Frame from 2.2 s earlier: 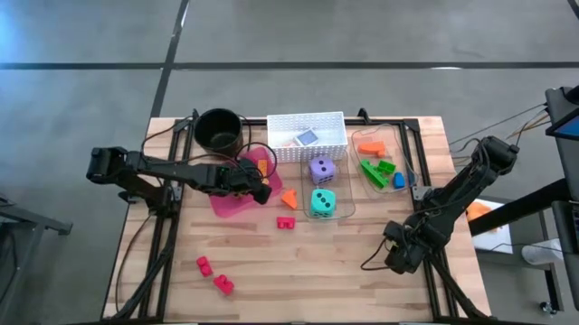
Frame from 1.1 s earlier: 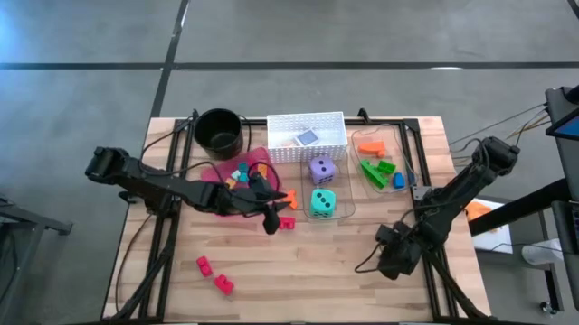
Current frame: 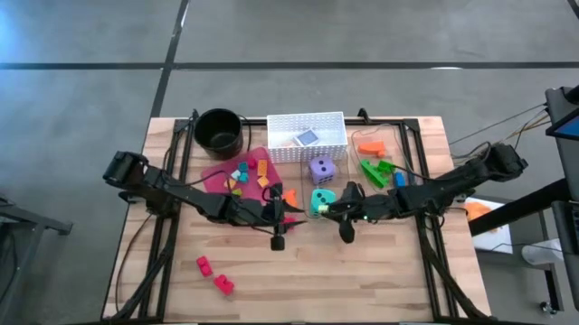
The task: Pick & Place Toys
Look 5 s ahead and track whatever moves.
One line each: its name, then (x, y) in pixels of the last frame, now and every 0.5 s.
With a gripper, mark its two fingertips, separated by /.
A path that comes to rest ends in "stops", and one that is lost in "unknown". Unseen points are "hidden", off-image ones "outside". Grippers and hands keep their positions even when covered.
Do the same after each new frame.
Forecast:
small light green cube: (323, 209) (321, 205) (318, 202) (317, 199) (317, 199) (316, 198) (313, 196) (310, 194) (300, 188) (279, 175) hidden
robot's left gripper: (304, 212)/(305, 221) (308, 203)/(308, 220) (314, 193)/(317, 212) (318, 193)/(320, 212) (318, 195)/(320, 208) (319, 195)/(320, 208) (319, 197)/(320, 207) (318, 196)/(319, 206) (302, 183)/(305, 193) (263, 168)/(269, 176) (255, 172)/(262, 180)
robot's right gripper: (322, 213)/(323, 209) (318, 203)/(319, 199) (315, 205)/(316, 201) (315, 204)/(315, 200) (314, 203)/(315, 199) (314, 203)/(315, 199) (314, 203)/(315, 199) (314, 205)/(315, 194) (324, 207)/(327, 192) (325, 211)/(329, 195) (326, 211)/(329, 196)

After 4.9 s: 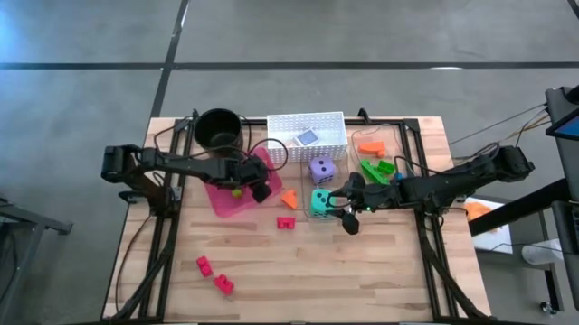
orange wedge block: (289, 199) (289, 199) (289, 199) (289, 199) (289, 197) (289, 186) (289, 176) (289, 170) stops
pink building block: (286, 223) (286, 223) (286, 223) (286, 223) (286, 223) hidden hidden hidden hidden (271, 209) (271, 209)
robot's left gripper: (255, 171)/(261, 178) (255, 170)/(263, 181) (264, 174)/(271, 186) (286, 208)/(288, 223) (284, 213)/(285, 228) (281, 218)/(281, 232) (281, 220)/(282, 229) (284, 215)/(285, 225) (278, 207)/(283, 222) (265, 208)/(273, 221) (262, 203)/(273, 214)

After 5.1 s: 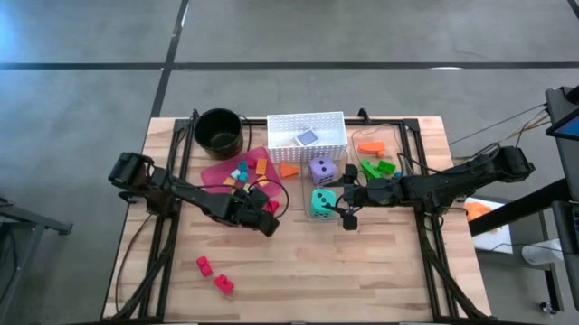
pink building block: (271, 209) (271, 209) (271, 209) (270, 209) (270, 209) (271, 209) (271, 209) (272, 209) (283, 206) (297, 203) (308, 201)
robot's left gripper: (262, 204)/(272, 213) (264, 204)/(271, 212) (264, 214)/(271, 221) (266, 220)/(273, 226) (261, 212)/(269, 218) (261, 211)/(269, 218) (260, 206)/(272, 218) (264, 207)/(273, 215) (267, 208)/(273, 215) (287, 198)/(290, 209) (305, 193)/(306, 205)

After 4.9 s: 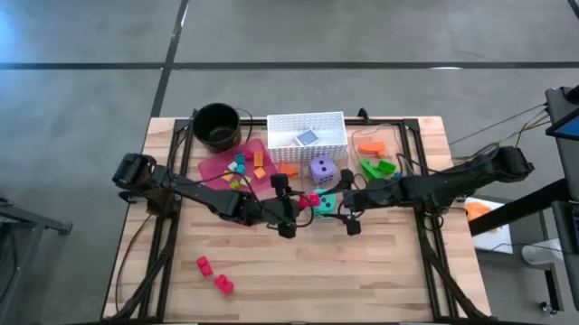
pink building block: (308, 200) (308, 204) (308, 207) (308, 204) (308, 204) (308, 204) (308, 204) (308, 204) (308, 204) (311, 202) (333, 186)
robot's right gripper: (323, 214)/(321, 195) (313, 211)/(312, 192) (312, 213)/(311, 195) (311, 213)/(310, 194) (307, 214)/(306, 195) (304, 213)/(304, 195) (304, 210)/(304, 198) (304, 210)/(304, 198) (305, 210)/(305, 198) (305, 209)/(305, 198) (321, 193)/(323, 181)

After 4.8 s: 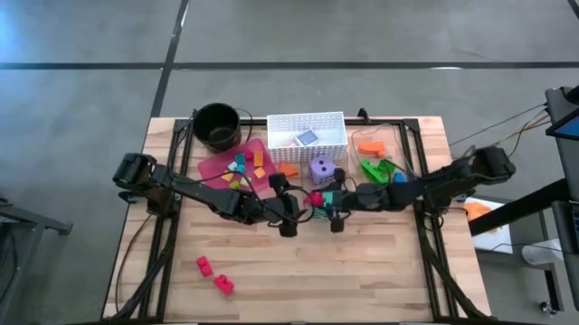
pink building block: (314, 199) (359, 170) (385, 162) (385, 160) hidden hidden hidden hidden hidden hidden hidden
pink building block: (223, 284) (223, 284) (223, 284) (223, 284) (223, 284) (223, 284) (223, 284) hidden hidden (233, 284) (235, 282)
robot's left gripper: (302, 187)/(306, 209) (301, 187)/(306, 208) (301, 187)/(306, 208) (301, 188)/(306, 209) (302, 189)/(307, 210) (302, 212)/(302, 234) (277, 243)/(277, 265) (236, 273)/(232, 292) (226, 273)/(221, 291) (229, 271)/(224, 289) (232, 269)/(227, 286)
robot's right gripper: (309, 205)/(310, 193) (355, 169)/(360, 160) (379, 162)/(387, 155) (380, 161)/(390, 154) (372, 161)/(385, 152) (342, 189)/(346, 174) (328, 199)/(329, 183) (324, 202)/(323, 186) (324, 207)/(323, 191) stops

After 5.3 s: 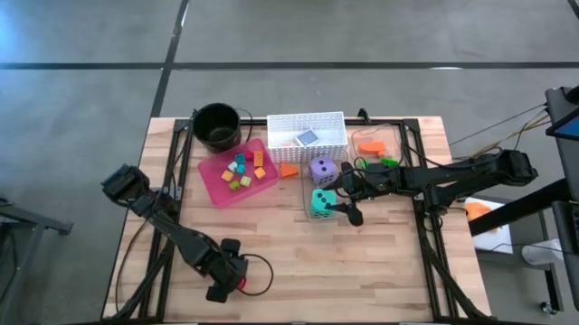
pink building block: (237, 281) (250, 265) (278, 231) (301, 203) (307, 197) (311, 194) (311, 194) (312, 194) (312, 193) (312, 194) (314, 200)
robot's left gripper: (236, 268)/(232, 284) (241, 263)/(240, 274) (274, 226)/(275, 236) (294, 194)/(298, 204) (304, 189)/(308, 199) (307, 187)/(310, 198) stops
robot's right gripper: (324, 207)/(323, 190) (324, 207)/(323, 190) (323, 210)/(320, 193) (317, 207)/(316, 189) (316, 206)/(315, 189) (314, 204)/(313, 186) (312, 201)/(312, 183) stops

